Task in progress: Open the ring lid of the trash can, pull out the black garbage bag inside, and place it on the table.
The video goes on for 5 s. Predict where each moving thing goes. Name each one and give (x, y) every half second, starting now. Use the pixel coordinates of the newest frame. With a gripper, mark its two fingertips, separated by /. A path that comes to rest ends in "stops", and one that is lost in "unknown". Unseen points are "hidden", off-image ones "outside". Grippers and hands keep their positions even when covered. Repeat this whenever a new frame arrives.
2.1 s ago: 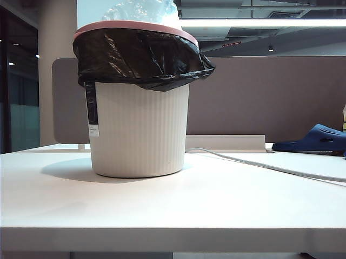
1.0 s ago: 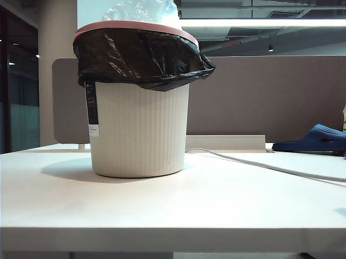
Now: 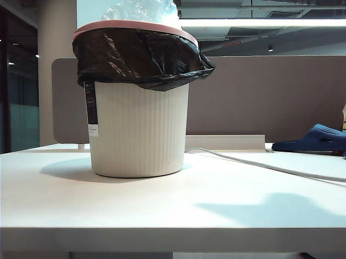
pink ring lid: (136, 37) (136, 37) (136, 37) (136, 37) (136, 37) (136, 37) (136, 37) (137, 36) (140, 35) (141, 27) (143, 23)
robot's left gripper: outside outside outside outside/(3, 10) (66, 49)/(71, 31) (69, 47)/(72, 9) (72, 44)/(73, 5) (74, 37)/outside (83, 31)/outside (84, 12)/outside outside
robot's right gripper: outside outside outside outside outside (91, 13)/outside (79, 9)/outside (79, 7)/(80, 6) (80, 18)/(81, 17) (87, 24)/(88, 23) (105, 9)/(105, 8)

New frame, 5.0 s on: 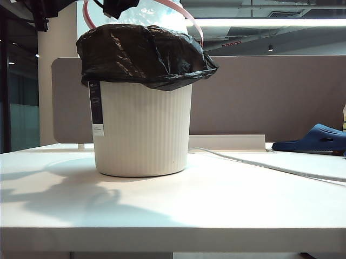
pink ring lid: (143, 23) (143, 22) (145, 20) (150, 17) (159, 14) (174, 13) (188, 14) (194, 16) (212, 33) stops
robot's right gripper: (103, 9)/(103, 8) (117, 1)/(118, 1) outside outside outside outside outside outside outside outside outside

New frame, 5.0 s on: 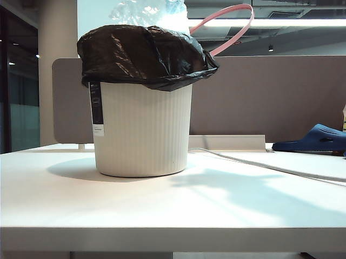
robot's left gripper: outside outside outside outside (15, 33)/outside (47, 69)/(57, 38) (63, 90)/(70, 61) (73, 96)/(77, 68) (89, 95)/(93, 68) (90, 94)/(92, 77) (92, 86)/(92, 85)
robot's right gripper: outside outside outside outside outside outside outside outside/(199, 7) (195, 5)/(199, 12) stops

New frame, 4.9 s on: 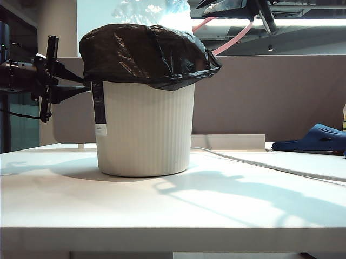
pink ring lid: (215, 34) (215, 34) (215, 34) (215, 34) (215, 34) (215, 34) (216, 34) (221, 30) stops
black garbage bag: (146, 83) (146, 83) (146, 83) (146, 83) (146, 82) (144, 80) (142, 73) (141, 66) (142, 60) (144, 53) (145, 44)
robot's left gripper: (92, 88)/(93, 83) (92, 86)/(92, 84) (90, 86)/(90, 84) (90, 85)/(90, 83) (90, 85)/(90, 83) (78, 84)/(79, 83) (74, 42)/(73, 40) (85, 22)/(84, 20) (81, 6)/(80, 4) outside outside
robot's right gripper: (195, 5)/(200, 12) (205, 27)/(213, 38) (189, 52)/(202, 76) (187, 61)/(200, 85) (165, 66)/(179, 91) (152, 74)/(153, 75) (145, 22)/(146, 23) outside outside outside outside

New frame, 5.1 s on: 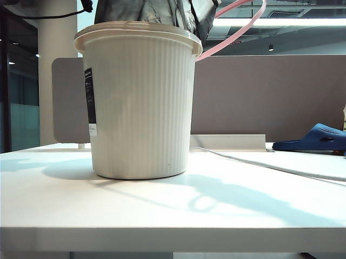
black garbage bag: (145, 42) (143, 23) (141, 9) (139, 0) (136, 0) (136, 0) (130, 0) (141, 0) (218, 0) (313, 0) (332, 4)

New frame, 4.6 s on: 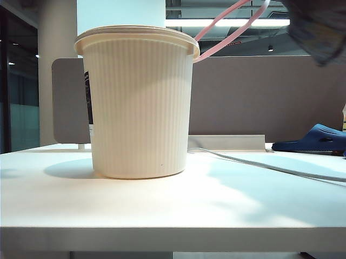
black garbage bag: (330, 0) (333, 4) (337, 10) (345, 19) (330, 62) (340, 76) (336, 89) (324, 96) (324, 97) (324, 98) (322, 99)

